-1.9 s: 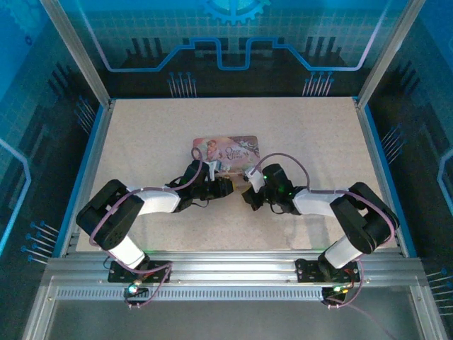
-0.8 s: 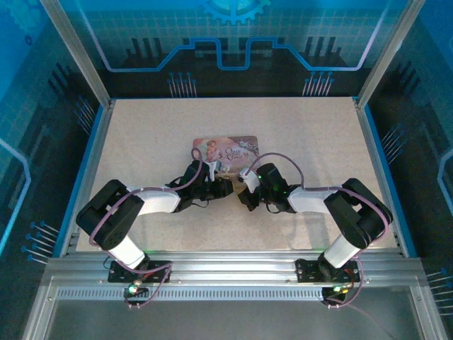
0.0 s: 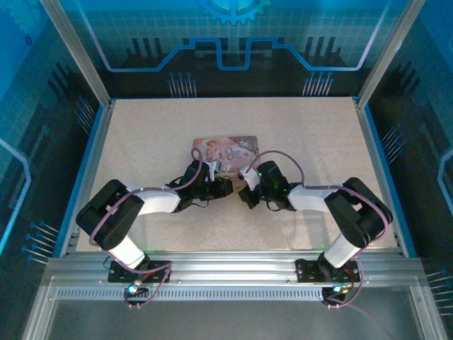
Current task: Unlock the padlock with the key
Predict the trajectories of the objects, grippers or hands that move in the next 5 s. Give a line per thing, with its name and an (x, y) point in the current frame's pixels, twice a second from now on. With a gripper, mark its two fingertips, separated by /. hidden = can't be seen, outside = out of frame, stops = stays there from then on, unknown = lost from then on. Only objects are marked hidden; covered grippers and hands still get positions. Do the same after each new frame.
robot's left gripper: (230, 189)/(234, 188) (230, 189)/(234, 188) (231, 188)/(234, 187) (231, 185)/(235, 184) (231, 183)/(235, 182) (231, 186)/(236, 185) (229, 190)/(237, 187) (216, 192)/(225, 188) (214, 193)/(221, 187) (215, 193)/(222, 188) (218, 193)/(224, 188)
robot's right gripper: (239, 193)/(239, 192) (238, 192)/(239, 192) (238, 190)/(238, 190) (237, 187)/(237, 186) (237, 184)/(237, 184) (237, 188)/(237, 188) (236, 190)/(236, 190) (234, 192)/(234, 192) (229, 198)/(229, 198) (228, 199)/(228, 199) (226, 199)/(226, 199)

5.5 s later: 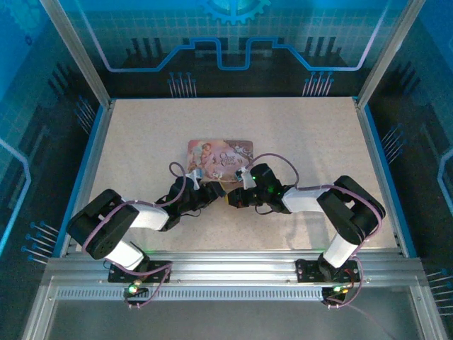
robot's right gripper: (226, 199)/(226, 199) (225, 198)/(225, 198) (224, 198)/(225, 198) (223, 197)/(227, 197) (228, 196)/(239, 193) (236, 191)/(255, 176) (234, 206)/(244, 180) (231, 209)/(236, 187) (226, 206)/(231, 187) (229, 202)/(232, 191) (230, 199)/(232, 193)

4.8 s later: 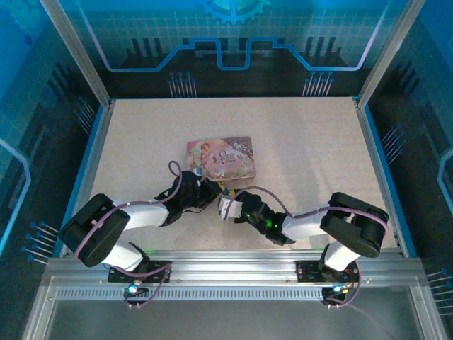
robot's left gripper: (222, 189)/(222, 189) (222, 189)/(222, 189) (222, 189)/(222, 189) (222, 189)/(222, 189) (221, 189)/(222, 188) (222, 188)/(222, 188) (221, 188)/(221, 188) (221, 189)/(223, 186) (217, 192)/(223, 185) (209, 192)/(217, 184) (206, 191)/(217, 182)

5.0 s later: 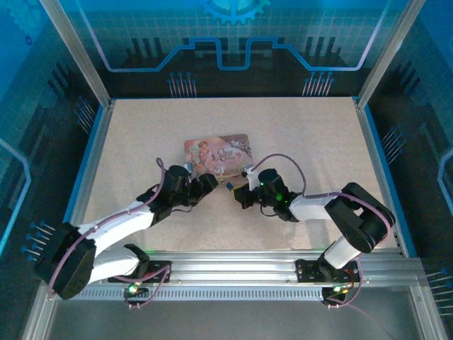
pink illustrated tin box: (219, 161) (219, 161) (219, 159) (220, 157) (220, 157) (220, 154) stops
small blue padlock: (229, 186) (229, 186) (226, 184) (223, 182) (223, 182) (227, 178) stops
small silver key: (234, 191) (233, 191) (226, 188) (219, 186) (219, 186) (225, 182) stops
robot's left gripper: (206, 192)/(217, 182) (186, 184)/(197, 172) (180, 183)/(191, 171) (181, 177)/(192, 166) (185, 172)/(197, 162) (195, 172)/(205, 163) (194, 167)/(204, 158) (205, 163)/(215, 155) stops
robot's right gripper: (233, 191)/(233, 191) (232, 192)/(233, 192) (233, 191)/(234, 191) (234, 190)/(238, 190) (233, 181)/(241, 179) (230, 171)/(239, 168) (230, 174)/(238, 169) (227, 176)/(235, 172) stops

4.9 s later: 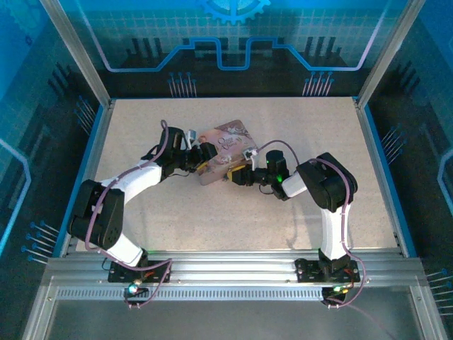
small blue padlock: (226, 176) (227, 176) (228, 176) (231, 176) (233, 175) (235, 175) (240, 174) (246, 174) (253, 188) (256, 200) (259, 211)
small silver key: (224, 180) (224, 181) (225, 181) (227, 180) (229, 180) (231, 179) (235, 177) (241, 177) (249, 192) (253, 204) (256, 216)
robot's left gripper: (207, 162)/(217, 154) (207, 161)/(218, 153) (207, 161)/(217, 154) (210, 163)/(220, 156) (211, 164)/(221, 157) (211, 164)/(221, 157) (211, 164)/(221, 157) (200, 165)/(214, 158) (183, 170)/(201, 164) (178, 175)/(196, 170) (178, 175)/(196, 170)
robot's right gripper: (228, 174)/(231, 172) (230, 173)/(231, 173) (232, 173)/(232, 173) (237, 173)/(237, 173) (237, 173)/(238, 173) (239, 172)/(239, 172) (246, 171)/(246, 172) (251, 168)/(252, 168) (260, 185)/(260, 185) (265, 203)/(265, 203) (265, 211)/(265, 211)

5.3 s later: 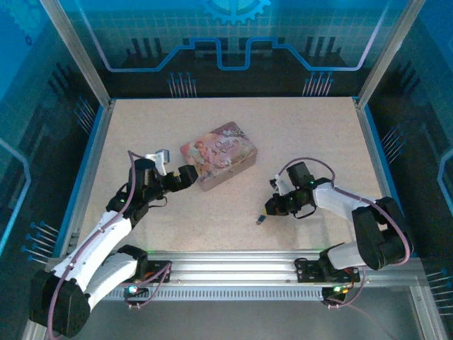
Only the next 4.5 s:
robot's left gripper: (178, 175)/(196, 170) (178, 176)/(196, 171) (178, 178)/(196, 171) (176, 174)/(194, 167) (156, 173)/(177, 164) (138, 166)/(162, 157) (141, 165)/(166, 161) (145, 163)/(170, 161) (147, 159)/(171, 158) (149, 157)/(172, 157)
robot's right gripper: (265, 212)/(265, 212) (264, 212)/(264, 212) (261, 211)/(264, 211) (262, 198)/(267, 198) (280, 177)/(290, 176) (295, 166)/(318, 165) (300, 164)/(324, 164) (299, 159)/(323, 157) (295, 158)/(319, 156) (294, 158)/(317, 155)

